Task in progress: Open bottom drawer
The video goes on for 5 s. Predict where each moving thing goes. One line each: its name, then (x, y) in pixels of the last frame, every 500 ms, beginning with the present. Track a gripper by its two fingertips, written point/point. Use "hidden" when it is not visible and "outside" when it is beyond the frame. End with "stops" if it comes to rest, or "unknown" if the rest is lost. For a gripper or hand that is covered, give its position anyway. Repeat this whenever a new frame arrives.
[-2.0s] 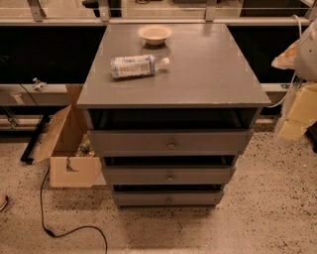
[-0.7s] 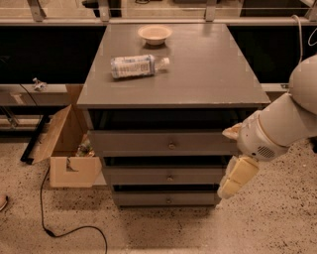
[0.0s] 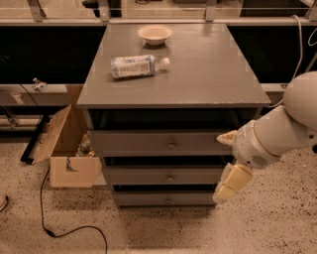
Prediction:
robot gripper: (217, 138)/(216, 201) (202, 156)/(198, 214) (197, 163)/(191, 217) (195, 169)/(189, 220) (190, 182)/(186, 228) (186, 191)/(183, 235) (185, 194)/(182, 237) (185, 192)/(183, 232) (188, 190)/(184, 228) (189, 189)/(185, 224) (190, 188)/(185, 221)

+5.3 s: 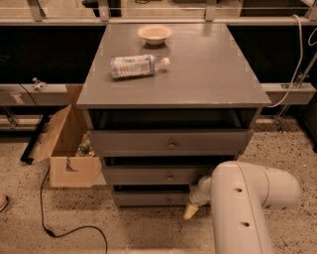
grey drawer with knob: (168, 196) (168, 198) (168, 200) (168, 201) (168, 202) (168, 202) (168, 204) (168, 205) (168, 207) (168, 209) (169, 211)
robot gripper: (190, 187)/(186, 218) (190, 190)/(186, 215) (189, 194)/(186, 211) (189, 197)/(186, 209) (188, 198)/(186, 210) (188, 199)/(186, 211) (189, 202)/(187, 225) (190, 205)/(189, 243) (191, 207)/(192, 249) (191, 211)/(189, 241) (192, 215)/(190, 232)

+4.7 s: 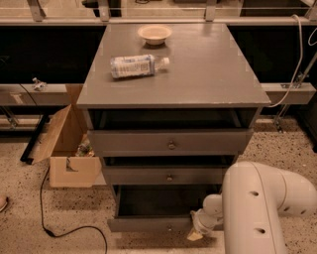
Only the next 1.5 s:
robot gripper: (191, 212)/(189, 239) (192, 218)/(190, 233) (189, 221)/(188, 242) (187, 221)/(187, 250)

